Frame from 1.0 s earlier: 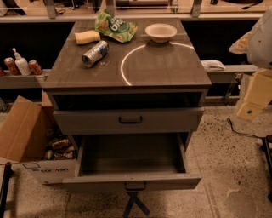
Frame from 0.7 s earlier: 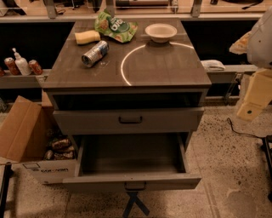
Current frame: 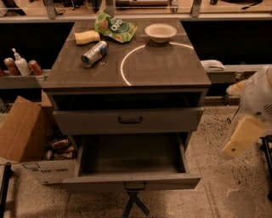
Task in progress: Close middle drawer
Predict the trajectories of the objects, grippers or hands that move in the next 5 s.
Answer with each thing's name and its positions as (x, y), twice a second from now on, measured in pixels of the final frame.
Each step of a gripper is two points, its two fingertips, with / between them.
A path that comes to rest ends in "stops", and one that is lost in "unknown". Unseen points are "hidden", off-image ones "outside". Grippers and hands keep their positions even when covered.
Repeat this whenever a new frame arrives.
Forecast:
robot gripper: (227, 91)/(222, 156) (224, 101)/(219, 166) (213, 117)/(208, 173) (198, 135)/(193, 180) (183, 154)/(178, 187) (184, 184)/(184, 195) (180, 190)/(182, 194) (178, 194)/(179, 198) (174, 197)/(176, 201) (169, 192)/(170, 196) (167, 190)/(168, 194)

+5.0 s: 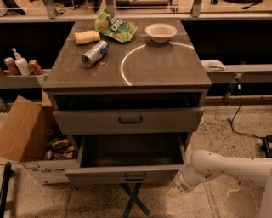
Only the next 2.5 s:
gray drawer with black handle: (132, 158) (131, 156) (131, 153) (131, 149) (130, 146) (130, 144)
robot gripper: (167, 190)/(168, 194) (166, 181)/(167, 185) (164, 172)/(165, 176) (162, 163)/(163, 167) (159, 154)/(161, 158) (159, 152)/(160, 156)

